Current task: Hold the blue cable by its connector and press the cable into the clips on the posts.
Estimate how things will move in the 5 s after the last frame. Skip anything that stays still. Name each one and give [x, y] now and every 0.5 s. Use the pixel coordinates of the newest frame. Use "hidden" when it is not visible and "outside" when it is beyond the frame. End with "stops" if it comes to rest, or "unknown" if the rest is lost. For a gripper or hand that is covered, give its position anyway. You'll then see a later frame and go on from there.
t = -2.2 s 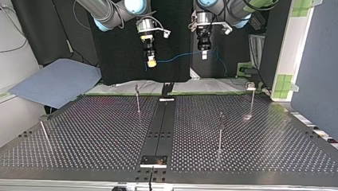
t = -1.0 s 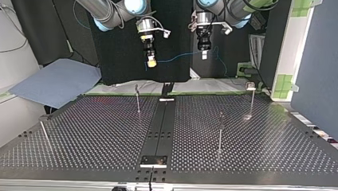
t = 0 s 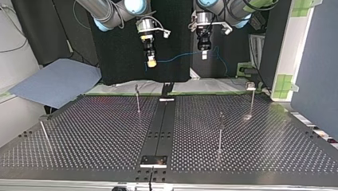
blue cable: [198, 52] [198, 52] [198, 52] [198, 52] [198, 52] [199, 47] [199, 46] [201, 54] [203, 62] [206, 69] [212, 74]
robot's left gripper: [204, 58] [204, 58] [204, 58] [204, 58] [204, 58] [207, 51] [208, 50] [208, 52] [208, 64] [212, 76] [220, 81]
robot's right gripper: [152, 63] [152, 63] [152, 63] [153, 61] [153, 59] [153, 59] [152, 59] [154, 61] [154, 70] [156, 77] [162, 84]

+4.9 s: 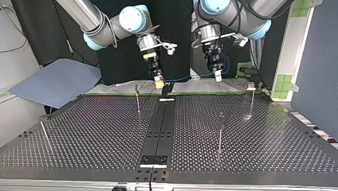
blue cable: [212, 73] [214, 77] [218, 81] [221, 89] [222, 95] [222, 99] [222, 102] [222, 106] [223, 109] [223, 112] [223, 113]
robot's left gripper: [219, 80] [220, 83] [227, 88] [231, 95] [234, 101] [233, 105] [232, 109] [232, 111] [236, 116] [236, 121] [236, 125]
robot's right gripper: [161, 83] [168, 87] [171, 90] [173, 95] [173, 100] [176, 106] [173, 113] [174, 113] [175, 115] [174, 118] [178, 119]

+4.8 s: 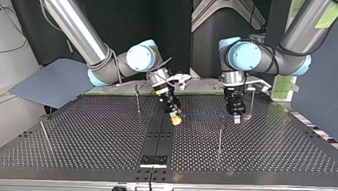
blue cable: [223, 112] [223, 113] [222, 120] [221, 122] [221, 122] [221, 122] [221, 121] [221, 120] [221, 118] stops
robot's left gripper: [237, 122] [239, 128] [241, 135] [242, 137] [239, 137] [242, 136] [247, 132] [238, 123] [237, 119] [235, 109] [231, 110]
robot's right gripper: [178, 118] [176, 121] [170, 126] [165, 128] [165, 128] [165, 128] stops

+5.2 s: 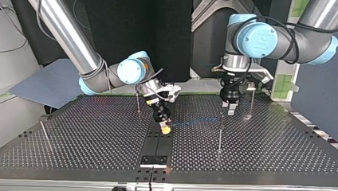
robot's left gripper: [228, 110] [226, 110] [225, 108] [227, 108] [226, 108] [225, 109] [217, 110] [208, 110] [199, 115] [210, 125] [203, 122]
robot's right gripper: [168, 127] [168, 126] [167, 127] [167, 127] [166, 127] [164, 128] [159, 129] stops

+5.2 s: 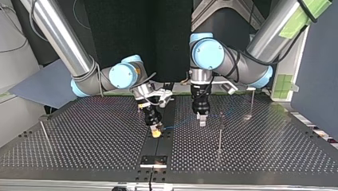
robot's left gripper: [201, 121] [201, 124] [194, 113] [197, 115] [202, 118] [201, 120] [202, 125] [203, 128] stops

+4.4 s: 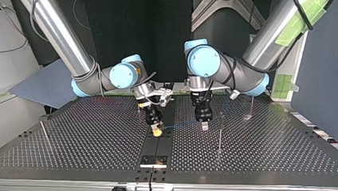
blue cable: [217, 119] [215, 119] [212, 118] [209, 114] [207, 110] [207, 106] [208, 103] [208, 101] [207, 101] [205, 100] [203, 101]
robot's left gripper: [205, 128] [206, 128] [192, 121] [179, 106] [171, 96] [164, 89] [160, 82] [158, 80] [157, 78] [153, 82] [151, 84]
robot's right gripper: [159, 129] [157, 128] [148, 115] [140, 106] [132, 101] [127, 93] [123, 85] [125, 80] [122, 81] [120, 80] [116, 83]

